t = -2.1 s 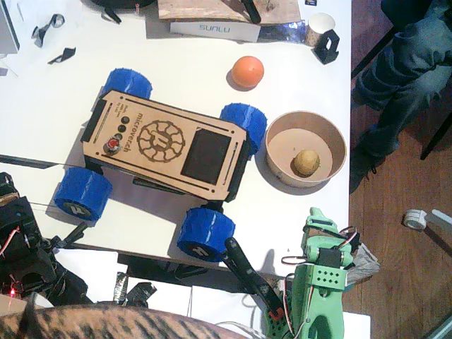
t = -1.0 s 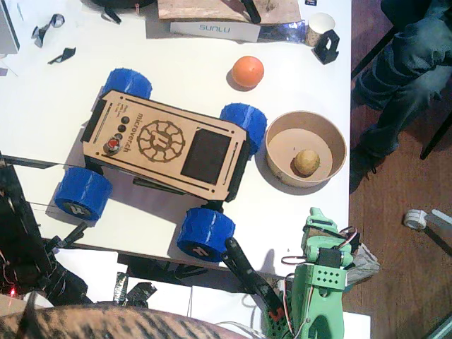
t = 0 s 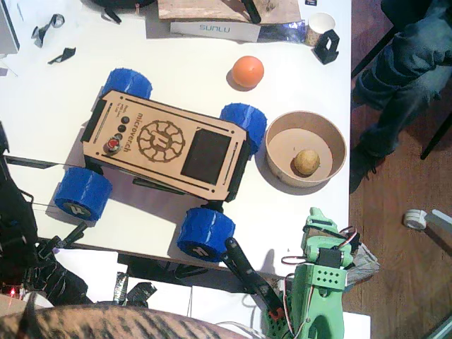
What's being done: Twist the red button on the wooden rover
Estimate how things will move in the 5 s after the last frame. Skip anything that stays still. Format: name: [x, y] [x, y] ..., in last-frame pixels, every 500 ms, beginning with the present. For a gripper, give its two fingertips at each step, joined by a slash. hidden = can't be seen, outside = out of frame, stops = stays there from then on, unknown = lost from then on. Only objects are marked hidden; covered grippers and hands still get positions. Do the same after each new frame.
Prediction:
left gripper: outside outside [56, 135]/[52, 132] [76, 130]/[73, 127] [97, 126]/[94, 122] [104, 131]/[101, 127] [109, 136]/[106, 133] [110, 140]/[107, 136] [111, 145]/[108, 138] [113, 150]/[114, 137] [112, 150]/[115, 136]

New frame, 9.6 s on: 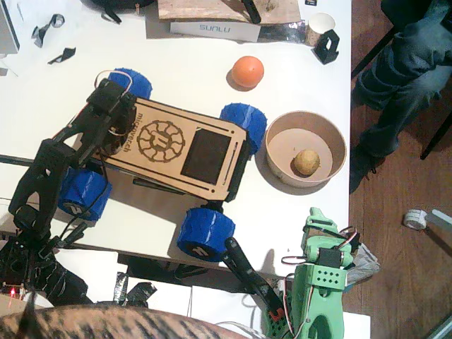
left gripper: [111, 150]/[114, 139] [113, 149]/[112, 140] [115, 149]/[110, 140] [117, 148]/[109, 141] [118, 147]/[109, 141] [118, 147]/[109, 141] [118, 147]/[108, 141] [122, 143]/[110, 136] [126, 135]/[113, 128] [115, 122]/[102, 116] [86, 105]/[75, 101]

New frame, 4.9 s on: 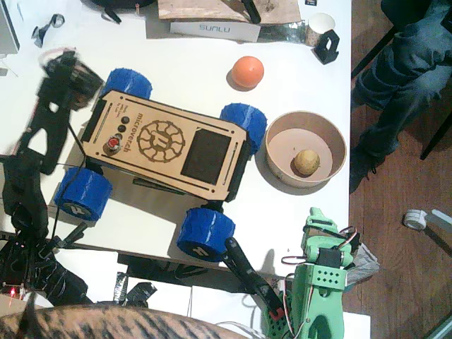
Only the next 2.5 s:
left gripper: [86, 105]/[75, 101] outside outside outside [5, 168]/[1, 167] [7, 168]/[2, 167]

